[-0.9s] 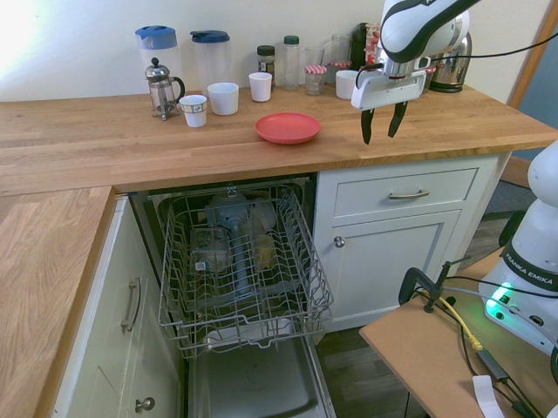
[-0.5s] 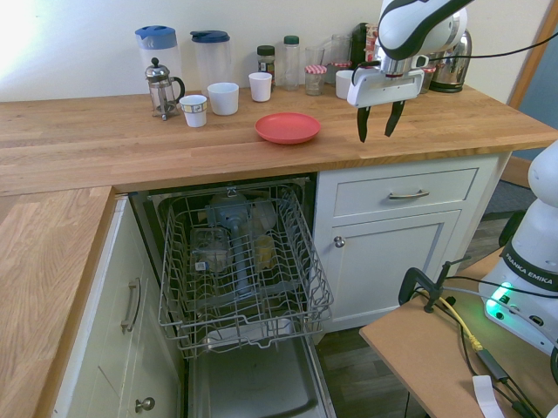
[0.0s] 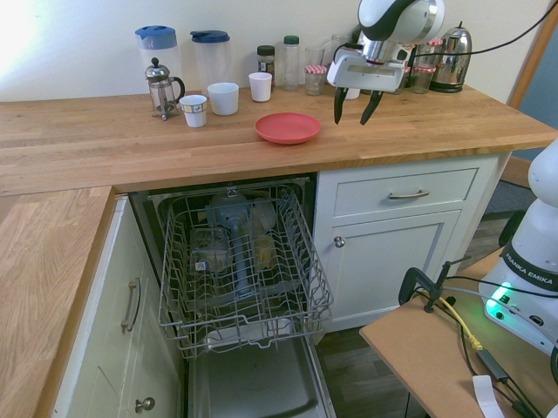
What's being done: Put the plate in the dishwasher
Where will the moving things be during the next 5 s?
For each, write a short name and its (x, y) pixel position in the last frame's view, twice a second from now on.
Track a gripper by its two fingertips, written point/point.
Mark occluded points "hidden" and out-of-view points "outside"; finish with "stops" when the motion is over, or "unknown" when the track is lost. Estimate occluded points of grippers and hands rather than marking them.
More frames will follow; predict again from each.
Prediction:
red plate: (288, 128) (288, 128) (288, 128) (288, 128) (287, 128) (285, 127) (283, 117) (276, 117) (269, 117) (255, 130) (232, 156)
robot gripper: (337, 124)/(362, 125) (301, 120)/(324, 127) (295, 120)/(317, 128) (300, 122)/(318, 128) (305, 124)/(315, 126) (306, 124)/(313, 124) (306, 112)/(310, 110) (298, 99)/(301, 96) (289, 91)/(291, 87) (266, 102)/(267, 98) (238, 131)/(238, 127)

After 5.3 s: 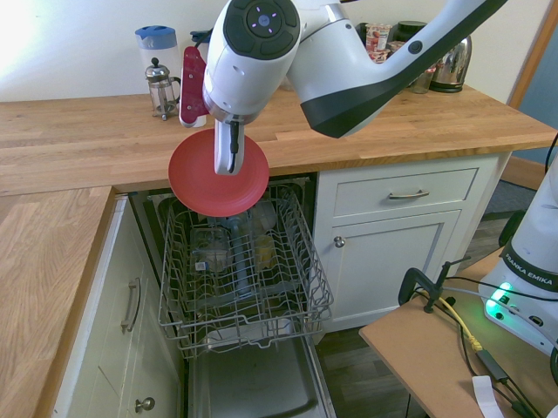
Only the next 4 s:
red plate: (219, 172) (214, 202) (219, 243) (211, 256) (205, 269) (207, 279) (208, 287) (216, 291) (218, 291)
robot gripper: (224, 150)/(225, 145) (219, 185)/(220, 181) (222, 235)/(223, 231) (213, 252)/(214, 247) (205, 268)/(206, 263) (207, 282)/(208, 274) (207, 294)/(208, 268) (206, 297)/(208, 261) (203, 292)/(204, 255)

